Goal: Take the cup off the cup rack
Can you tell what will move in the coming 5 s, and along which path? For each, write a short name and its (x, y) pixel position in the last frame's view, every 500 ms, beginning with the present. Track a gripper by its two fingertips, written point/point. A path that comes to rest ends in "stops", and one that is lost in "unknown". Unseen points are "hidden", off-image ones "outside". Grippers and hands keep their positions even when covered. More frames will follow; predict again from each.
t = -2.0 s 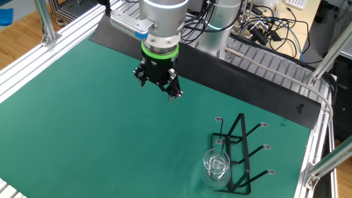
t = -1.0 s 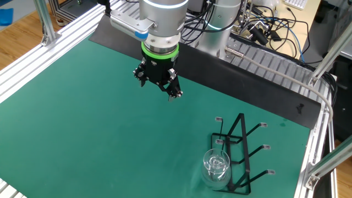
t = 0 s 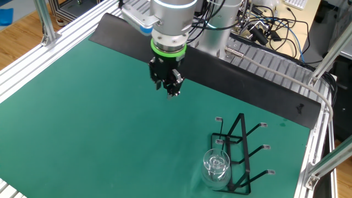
black two-finger gripper: (157, 89)/(169, 99) (168, 85)/(177, 95) (180, 81)/(186, 90) (189, 84)/(194, 94) (198, 87)/(202, 97) (199, 92)/(203, 102) (198, 100)/(202, 109) (196, 109)/(200, 119) (192, 115)/(196, 126) stops

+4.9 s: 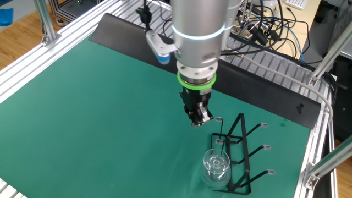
black two-finger gripper: (191, 117)/(194, 128) (191, 117)/(194, 127) (190, 117)/(194, 126) (190, 117)/(195, 126) (192, 122)/(198, 130) (196, 127)/(204, 136) (197, 131)/(203, 140) (201, 138)/(205, 147) (200, 144)/(205, 153) (202, 151)/(205, 161) (200, 156)/(204, 165)

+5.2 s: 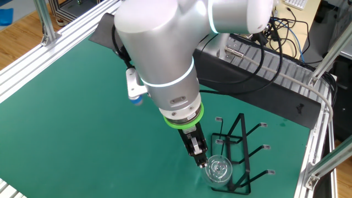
black two-finger gripper: (200, 157)/(203, 167) (201, 161)/(204, 171) (207, 164)/(210, 175) (207, 164)/(210, 175) (211, 165)/(214, 176) (215, 165)/(217, 177) (218, 165)/(219, 177) (220, 164)/(222, 177) (222, 164)/(224, 178) (223, 163)/(224, 177) (223, 161)/(225, 176)

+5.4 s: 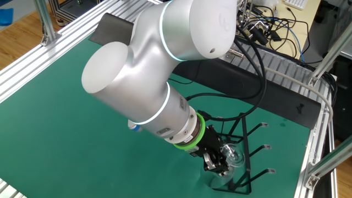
clear wine glass: (222, 167) (222, 167) (222, 167) (223, 167) (225, 168) (226, 168) (226, 168) (228, 169) (229, 169) (228, 166) (228, 164)
black two-finger gripper: (223, 160)/(225, 175) (223, 160)/(225, 175) (223, 160)/(225, 175) (225, 160)/(228, 172) (227, 160)/(230, 168) (228, 160)/(230, 167) (230, 161)/(232, 169) (234, 163)/(237, 172) (235, 163)/(238, 171) (235, 161)/(237, 169) (235, 159)/(238, 167)

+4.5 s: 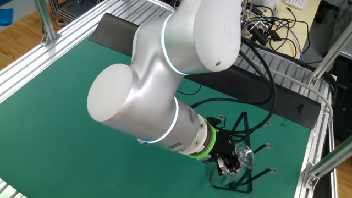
clear wine glass: (228, 166) (228, 164) (227, 164) (225, 163) (224, 163) (218, 161) (214, 160) (214, 159) (216, 159) (218, 158) (219, 157)
black metal cup rack: (240, 155) (239, 155) (237, 155) (236, 155) (234, 156) (228, 158) (225, 159) (225, 159) (226, 160) stops
black two-finger gripper: (235, 161)/(237, 169) (235, 159)/(238, 167) (235, 158)/(238, 165) (235, 157)/(238, 164) (235, 156)/(238, 163) (227, 154)/(230, 162) (225, 153)/(228, 160) (225, 153)/(228, 159) (226, 152)/(229, 159) stops

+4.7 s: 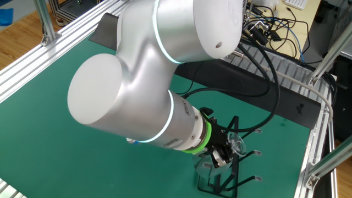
clear wine glass: (218, 157) (220, 157) (222, 155) (224, 152) (223, 147) (222, 143) (218, 146) (212, 149) (199, 147) (186, 144) (181, 141)
black two-finger gripper: (227, 151)/(229, 158) (229, 151)/(231, 158) (231, 150)/(233, 157) (233, 146)/(235, 153) (232, 141)/(235, 148) (231, 137)/(234, 144) (229, 139)/(232, 146) (225, 142)/(229, 148) (213, 137)/(217, 143) (201, 133)/(205, 138) (194, 129)/(199, 134)

